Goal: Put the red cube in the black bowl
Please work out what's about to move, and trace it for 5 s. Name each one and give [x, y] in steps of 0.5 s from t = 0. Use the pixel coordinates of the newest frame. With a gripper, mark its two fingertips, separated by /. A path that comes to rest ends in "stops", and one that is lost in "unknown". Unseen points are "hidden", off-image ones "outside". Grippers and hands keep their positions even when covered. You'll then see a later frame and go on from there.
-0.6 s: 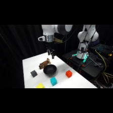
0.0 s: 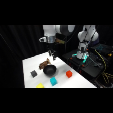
red cube: [69, 74] [69, 74] [69, 74] [69, 74] [69, 74] [69, 74] [69, 74] [69, 74] [69, 74] [69, 73] [68, 69]
robot gripper: [50, 56]/[54, 60] [56, 59]/[60, 63] [61, 62]/[66, 67] [65, 64]/[71, 70] [66, 66]/[71, 71] [67, 67]/[72, 73] [67, 70]/[73, 75] [66, 71]/[71, 76] [66, 72]/[70, 76] [68, 72]/[70, 75] [67, 68]/[69, 72]

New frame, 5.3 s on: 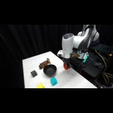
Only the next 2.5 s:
red cube: [67, 67] [58, 61] [52, 62] [50, 67] [50, 72] [51, 72]
robot gripper: [65, 66]/[68, 69] [57, 61]/[59, 64] [51, 61]/[53, 64] [50, 66]/[51, 69] [49, 67]/[52, 70] [50, 64]/[52, 68]

